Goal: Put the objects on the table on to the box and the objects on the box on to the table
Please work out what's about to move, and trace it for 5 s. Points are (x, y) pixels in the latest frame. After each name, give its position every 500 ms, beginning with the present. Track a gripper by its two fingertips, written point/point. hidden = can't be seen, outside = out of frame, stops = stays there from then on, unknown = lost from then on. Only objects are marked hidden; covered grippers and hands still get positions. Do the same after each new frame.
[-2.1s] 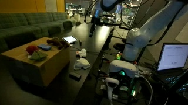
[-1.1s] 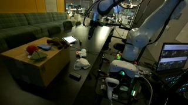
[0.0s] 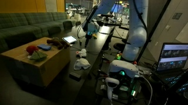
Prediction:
white plush toy: (82, 53) (82, 53) (82, 53) (81, 53) (80, 54) (80, 54) (80, 54) (80, 50) (79, 42) (73, 33) (62, 28)
gripper: (86, 45)/(86, 47) (84, 49)/(84, 51) (84, 51)/(84, 53) (83, 52)/(83, 54) (83, 54)/(82, 56) (82, 55)/(82, 56) (83, 56)/(83, 56) (83, 52)/(83, 53) (83, 44)/(82, 45) (77, 35)/(76, 36) (66, 31)/(66, 32)

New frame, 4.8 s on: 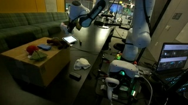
white plush toy: (67, 29) (56, 28) (45, 29) (39, 33) (39, 35) (38, 37) (38, 39) stops
gripper: (71, 32)/(70, 33) (60, 31)/(59, 32) (49, 33)/(49, 33) (43, 37)/(42, 38) (44, 39)/(43, 40) (44, 38)/(42, 41) (43, 33)/(39, 38) (48, 33)/(44, 38) (56, 36)/(53, 40) (60, 39)/(58, 44) (62, 41)/(59, 46)

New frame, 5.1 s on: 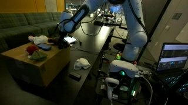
brown plush toy: (58, 43) (59, 43) (60, 43) (67, 42) (76, 43) (81, 48) (82, 54) (81, 56) stops
gripper: (62, 42)/(60, 46) (62, 43)/(61, 45) (62, 43)/(61, 44) (69, 42)/(68, 42) (79, 42)/(79, 43) (83, 49)/(82, 49) (84, 53)/(83, 54) (84, 53)/(82, 55) (83, 52)/(80, 54) (83, 57)/(81, 59) (84, 61)/(82, 64)

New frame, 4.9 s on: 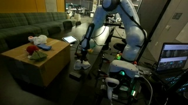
white cloth: (82, 64) (82, 64) (82, 65) (81, 65) (80, 62) (79, 53) (73, 48) (68, 43) (63, 40) (60, 43) (59, 44)
gripper: (84, 60)/(82, 63) (83, 62)/(82, 66) (83, 63)/(81, 67) (82, 65)/(81, 66) (82, 62)/(81, 63) (80, 53)/(80, 53) (76, 42)/(76, 43) (70, 38)/(70, 38) (64, 40)/(64, 40) (61, 44)/(61, 44) (59, 44)/(58, 45)

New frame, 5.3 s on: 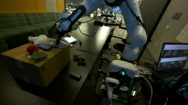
blue sponge: (44, 47) (44, 47) (44, 47) (44, 47) (44, 47) (44, 47) (43, 46) (44, 45) (48, 41) (61, 46) (72, 51)
gripper: (58, 43)/(58, 45) (56, 39)/(54, 42) (50, 38)/(48, 43) (47, 42)/(45, 47) (47, 46)/(45, 51) (47, 46)/(45, 50) (46, 47)/(45, 48) (47, 47)/(46, 48) (50, 44)/(50, 44) (64, 44)/(63, 44) (75, 54)/(75, 54)

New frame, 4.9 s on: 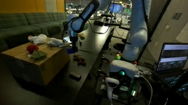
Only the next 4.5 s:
blue sponge: (72, 50) (74, 57) (77, 63) (78, 67) (78, 68) stops
gripper: (74, 52)/(74, 53) (78, 61)/(78, 62) (78, 66)/(78, 67) (77, 65)/(77, 68) (77, 65)/(75, 70) (76, 68)/(74, 74) (77, 72)/(75, 77) (77, 73)/(75, 79) stops

